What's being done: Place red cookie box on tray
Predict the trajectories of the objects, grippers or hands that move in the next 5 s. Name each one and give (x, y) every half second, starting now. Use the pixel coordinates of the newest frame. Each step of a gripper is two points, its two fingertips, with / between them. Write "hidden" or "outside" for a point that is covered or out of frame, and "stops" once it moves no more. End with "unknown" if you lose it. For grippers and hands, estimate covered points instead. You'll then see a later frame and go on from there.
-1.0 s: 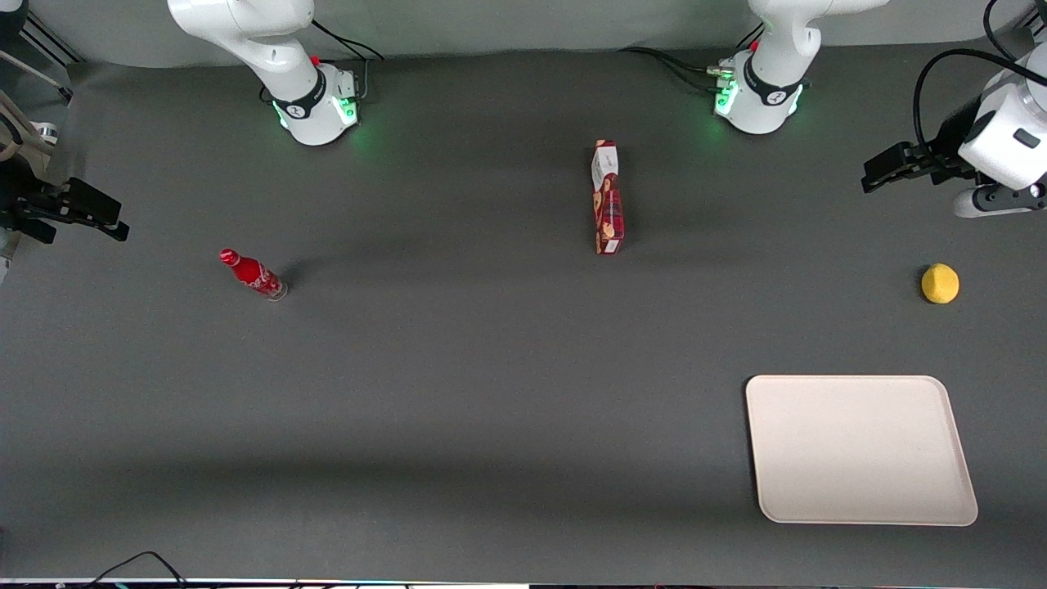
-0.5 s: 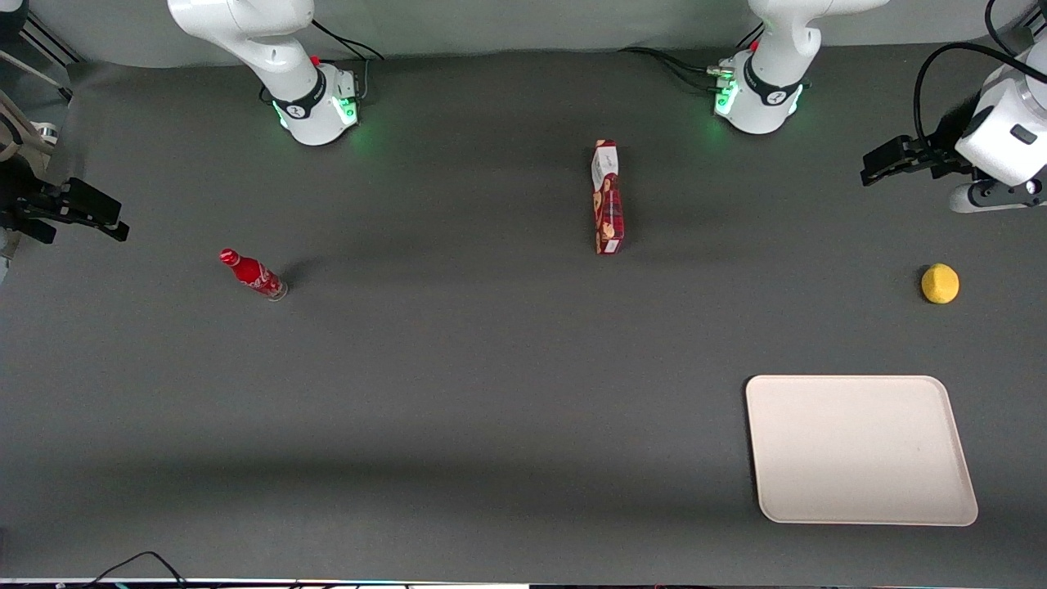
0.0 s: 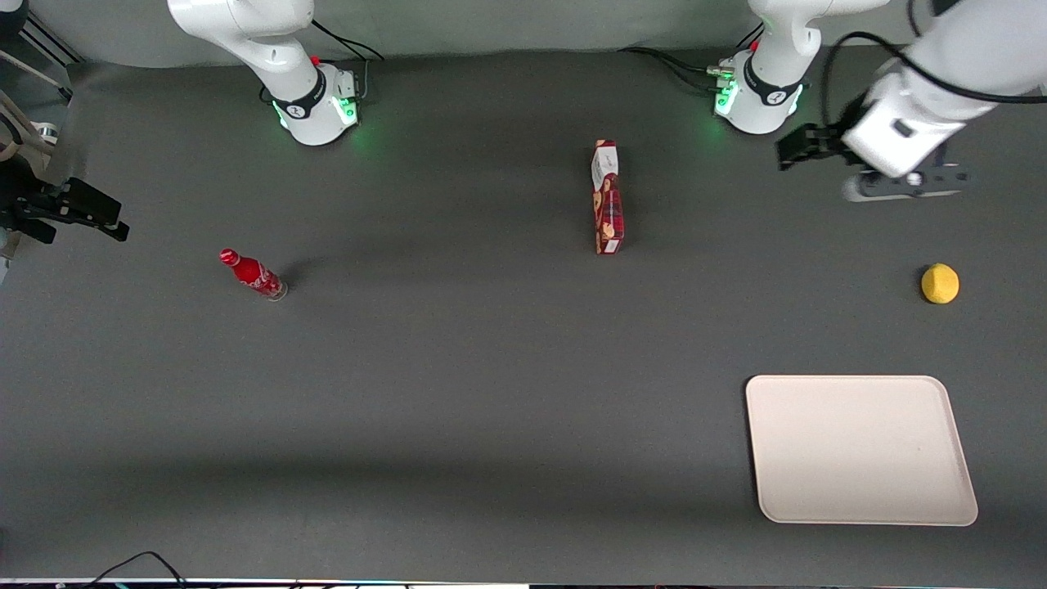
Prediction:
red cookie box: (607, 196) (607, 196) (607, 196) (607, 196) (607, 196) (607, 197) (612, 209) (669, 224) (793, 227) (919, 261) (936, 334)
gripper: (784, 166)/(846, 161) (632, 192)/(683, 187) (597, 196)/(640, 196) (594, 193)/(634, 195) (590, 193)/(628, 195) (602, 197)/(613, 198) (611, 210)/(613, 210) (656, 231)/(659, 230) (780, 223)/(783, 222) (960, 266)/(963, 265) (986, 384)/(989, 383)

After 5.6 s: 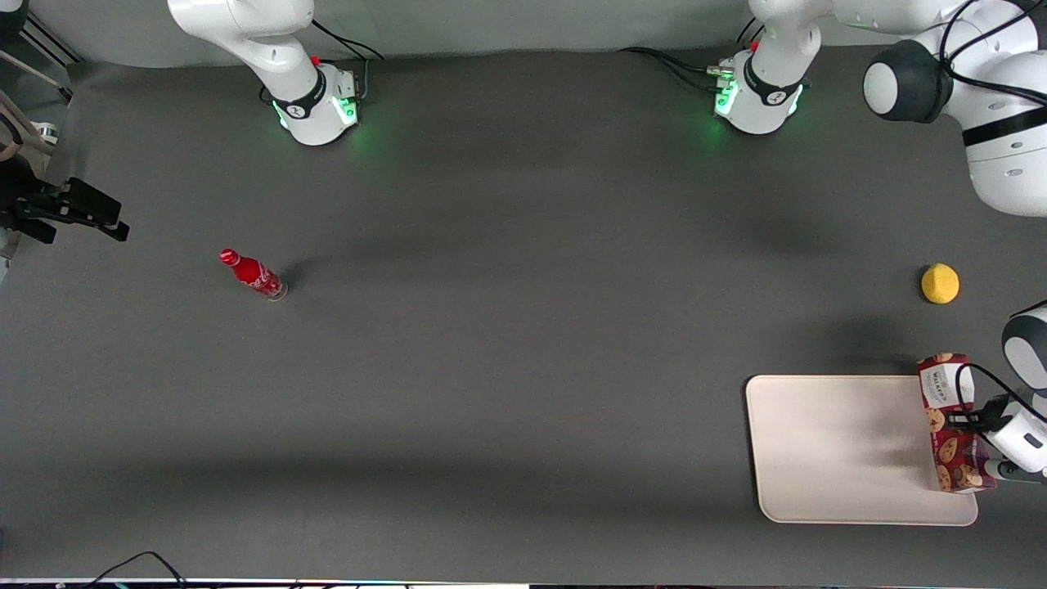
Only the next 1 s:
gripper: (952, 426)/(955, 426) (944, 433)/(968, 434) (988, 392)/outside

